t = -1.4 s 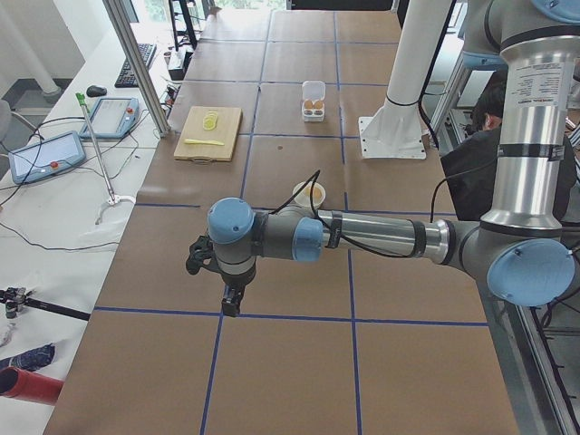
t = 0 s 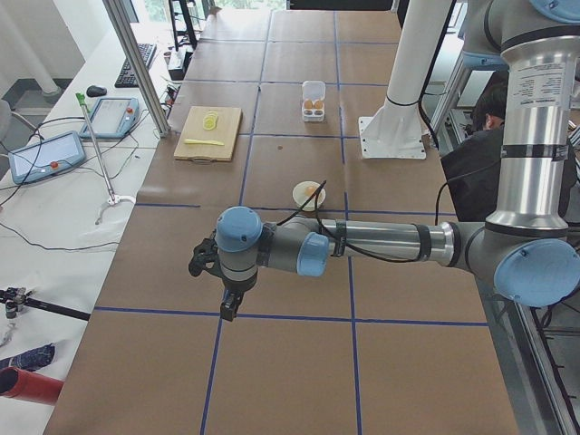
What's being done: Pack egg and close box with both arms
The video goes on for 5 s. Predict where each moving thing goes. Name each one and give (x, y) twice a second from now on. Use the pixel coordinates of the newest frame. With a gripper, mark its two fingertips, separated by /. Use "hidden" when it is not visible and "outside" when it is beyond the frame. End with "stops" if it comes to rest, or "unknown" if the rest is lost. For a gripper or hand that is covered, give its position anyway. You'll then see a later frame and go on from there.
brown egg: (313, 192) (313, 192) (313, 192) (313, 192) (313, 192) (313, 192) (313, 192) (312, 192) (312, 193) (312, 194) (307, 182)
robot's left gripper: (233, 314)/(247, 283) (211, 296)/(232, 270) (211, 262)/(237, 241) (243, 229)/(264, 208) (265, 207)/(278, 187) (291, 197)/(301, 180) (306, 198)/(313, 184) stops

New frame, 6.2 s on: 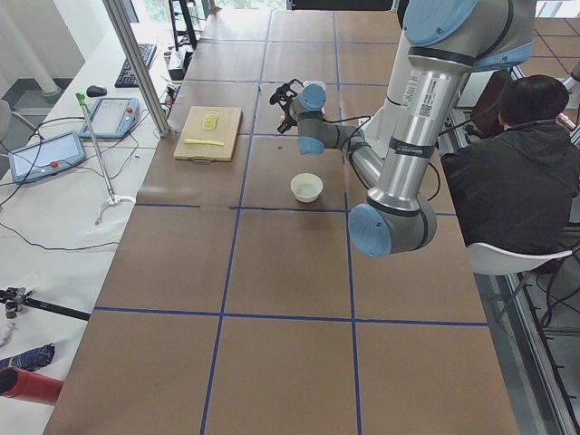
brown egg: (283, 122) (292, 117) (301, 113) (310, 108) hidden hidden (318, 111) hidden hidden (319, 111) (319, 111)
robot's left gripper: (281, 127)/(289, 118) (296, 111)/(305, 105) (303, 104)/(312, 99) (308, 105)/(317, 100) (309, 105)/(318, 100) (307, 107)/(323, 97) (299, 104)/(316, 94) (280, 108)/(296, 98) (237, 138)/(254, 125) (215, 209)/(230, 192) (223, 276)/(236, 251)

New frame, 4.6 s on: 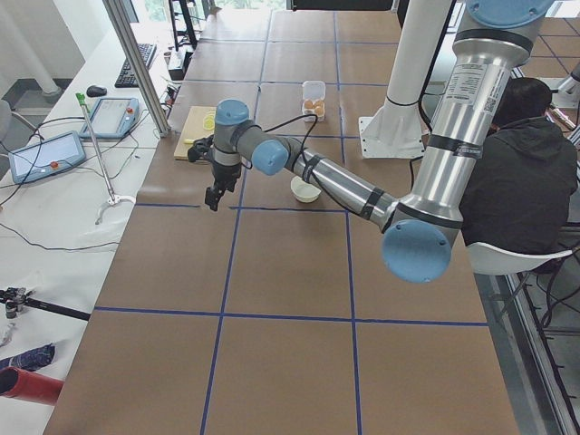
robot's left gripper: (214, 224)/(229, 205) (227, 288)/(239, 262) (242, 321)/(251, 289) (245, 325)/(254, 292) (242, 322)/(252, 289) (236, 317)/(246, 285) stops
robot's right gripper: (295, 12)/(293, 4) (292, 11)/(289, 3) (288, 11)/(285, 4) (288, 16)/(284, 13) (290, 38)/(290, 38) (300, 70)/(300, 70) (310, 94)/(310, 94) (310, 96)/(310, 96) (298, 82)/(298, 82) (287, 57)/(287, 54) (288, 22)/(285, 12)

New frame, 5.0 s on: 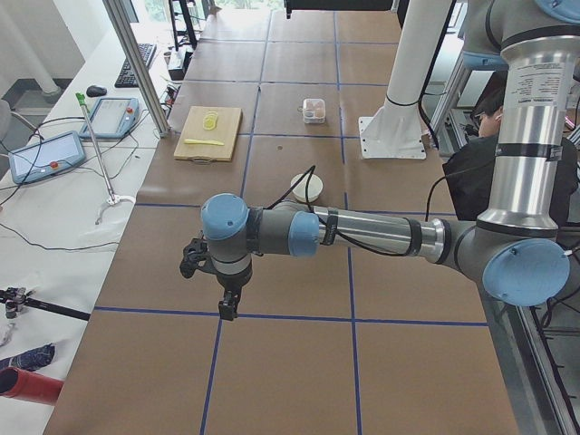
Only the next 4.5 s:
robot's right gripper: (288, 21)/(285, 11) (296, 17)/(294, 7) (299, 15)/(298, 8) (301, 14)/(300, 5) (299, 9)/outside (301, 13)/(300, 4) stops

